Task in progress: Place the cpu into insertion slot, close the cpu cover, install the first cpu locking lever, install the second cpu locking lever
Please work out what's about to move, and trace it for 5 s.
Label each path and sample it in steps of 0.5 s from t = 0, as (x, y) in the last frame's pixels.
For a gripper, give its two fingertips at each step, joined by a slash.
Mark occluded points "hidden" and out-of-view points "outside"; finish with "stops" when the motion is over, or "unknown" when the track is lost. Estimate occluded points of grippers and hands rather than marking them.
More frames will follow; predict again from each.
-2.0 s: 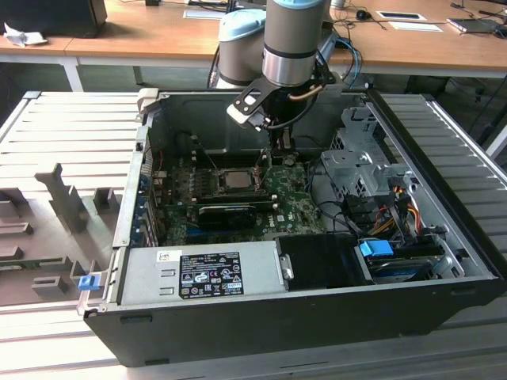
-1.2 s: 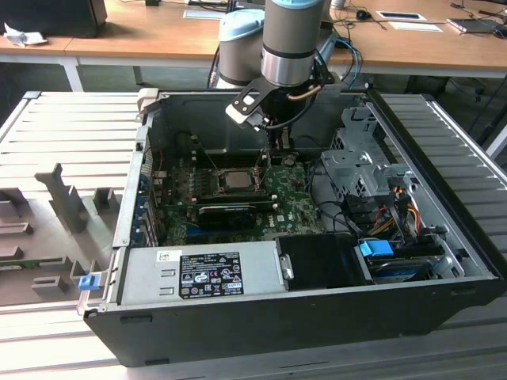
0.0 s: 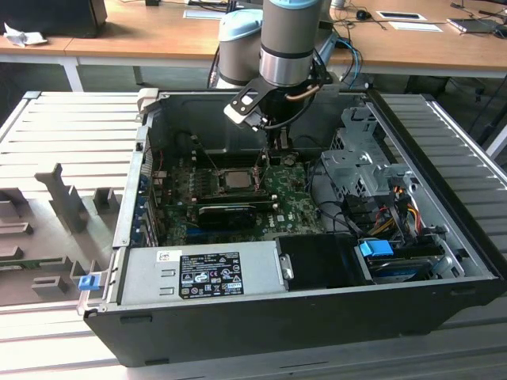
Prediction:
metal CPU socket cover: (261, 168) (261, 168) (260, 168) (259, 168) (258, 168) (252, 171) (246, 174) (240, 178) stops
gripper: (275, 169)/(275, 168) (275, 169)/(275, 168) (274, 169)/(274, 168) (273, 169)/(272, 169) (271, 169)/(271, 169) (270, 169)/(270, 169) (268, 169)/(268, 169) (266, 169)/(266, 169) (264, 170)/(264, 169) (263, 173)/(263, 173) (254, 176)/(254, 175)

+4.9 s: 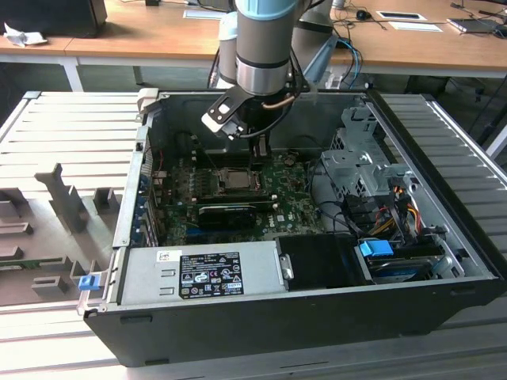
gripper: (258, 175)/(258, 175) (241, 179)/(241, 179) (233, 181)/(233, 181) (231, 183)/(231, 183) (231, 184)/(231, 184) (232, 181)/(232, 181) (238, 180)/(238, 180) (242, 180)/(242, 180) stops

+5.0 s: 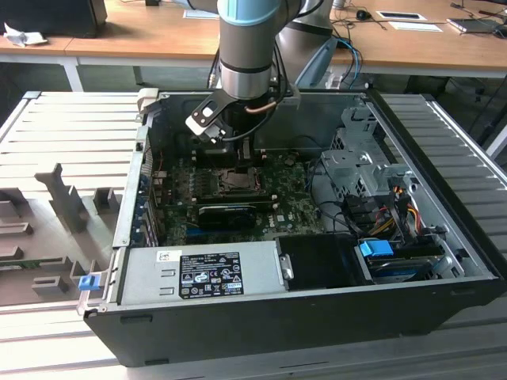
gripper: (243, 178)/(243, 178) (243, 176)/(243, 176) (243, 176)/(243, 175) (243, 175)/(243, 175) (243, 172)/(243, 172) (243, 170)/(243, 170) (243, 166)/(243, 166) (244, 161)/(244, 161) (244, 156)/(244, 156) stops

